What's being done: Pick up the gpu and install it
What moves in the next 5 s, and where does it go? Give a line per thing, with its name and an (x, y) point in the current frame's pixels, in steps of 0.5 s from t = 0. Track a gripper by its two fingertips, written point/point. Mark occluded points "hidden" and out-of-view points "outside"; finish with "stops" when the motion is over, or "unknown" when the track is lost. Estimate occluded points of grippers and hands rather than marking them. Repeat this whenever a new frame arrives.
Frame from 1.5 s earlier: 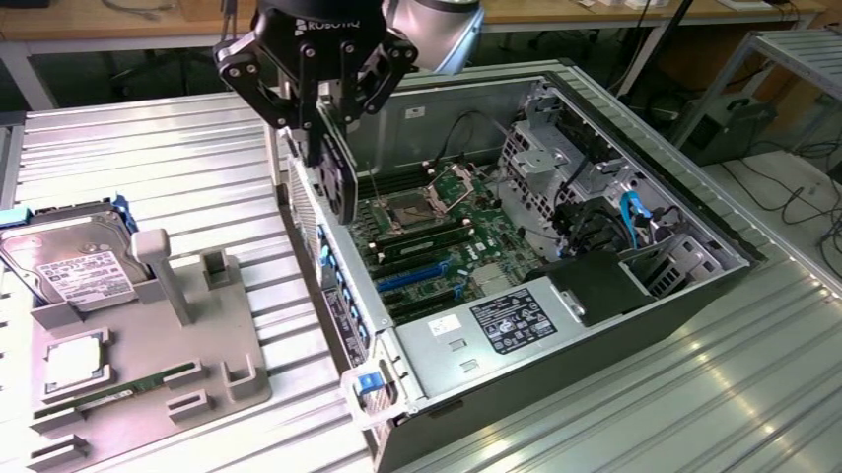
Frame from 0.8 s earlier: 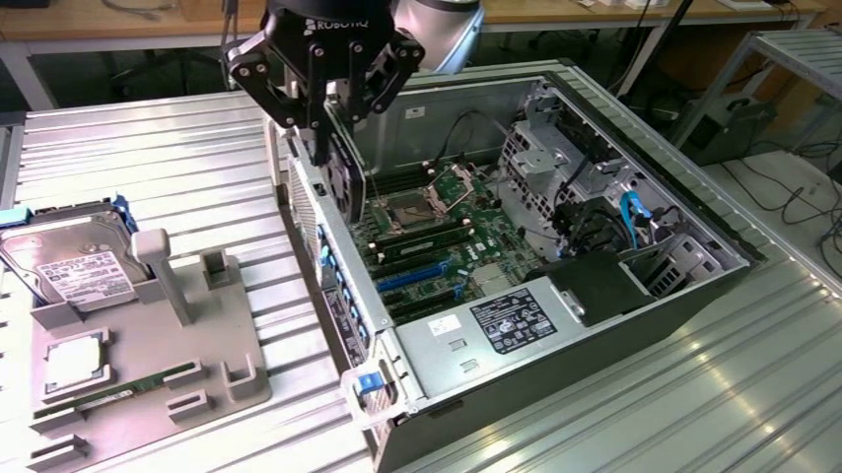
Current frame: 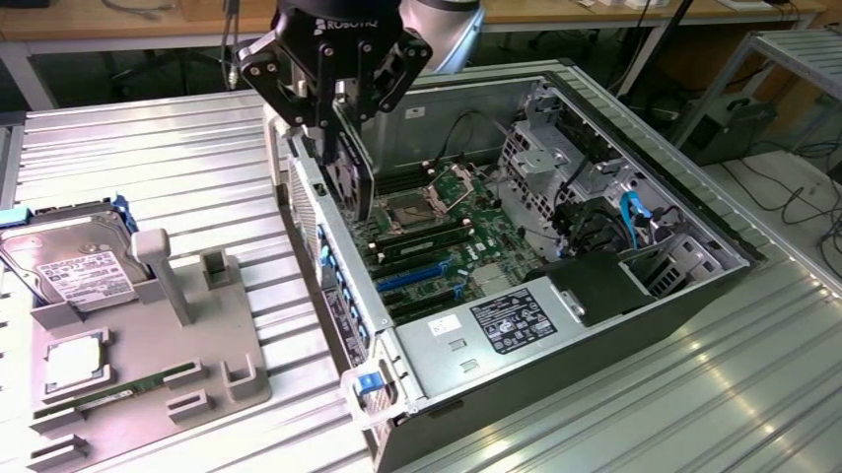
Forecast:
graphics card with black fan: (347, 166) (352, 165) (356, 163) (361, 162) (365, 161) (370, 160) (375, 159) (380, 158) (385, 157) (390, 157) (395, 156)
gripper: (348, 154)/(328, 158) (354, 153)/(333, 157) (358, 153)/(338, 157) (363, 152)/(342, 156) (367, 151)/(347, 155) (371, 151)/(351, 155) (376, 150)/(356, 154) (380, 149)/(361, 153) (385, 148)/(365, 152) (389, 148)/(370, 152) (393, 147)/(374, 151)

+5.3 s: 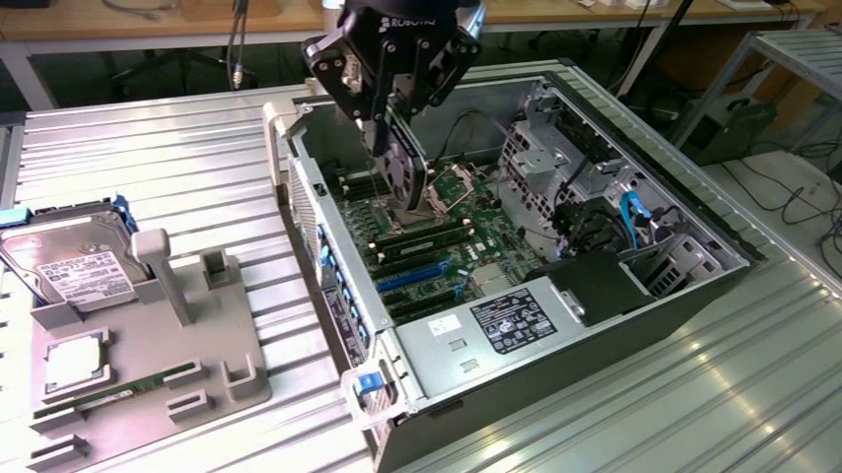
graphics card with black fan: (397, 155) (402, 154) (407, 153) (412, 153) (419, 152) (427, 151) (434, 150) (445, 147) (459, 145) (470, 143) (478, 141)
gripper: (396, 147)/(377, 150) (401, 146)/(383, 150) (406, 145)/(387, 149) (410, 144)/(392, 148) (415, 144)/(397, 147) (421, 143)/(403, 146) (430, 141)/(412, 145) (437, 140)/(419, 144) (457, 137)/(440, 140) (464, 135)/(448, 139) (472, 134)/(456, 138)

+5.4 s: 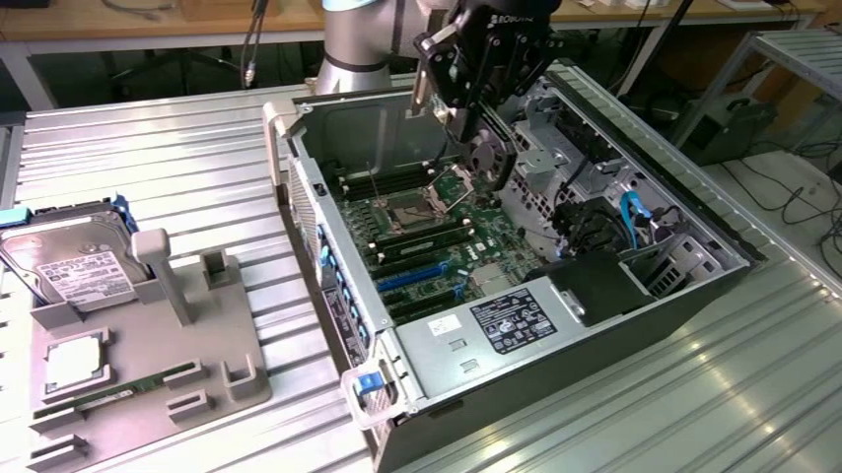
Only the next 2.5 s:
graphics card with black fan: (483, 141) (489, 139) (494, 138) stops

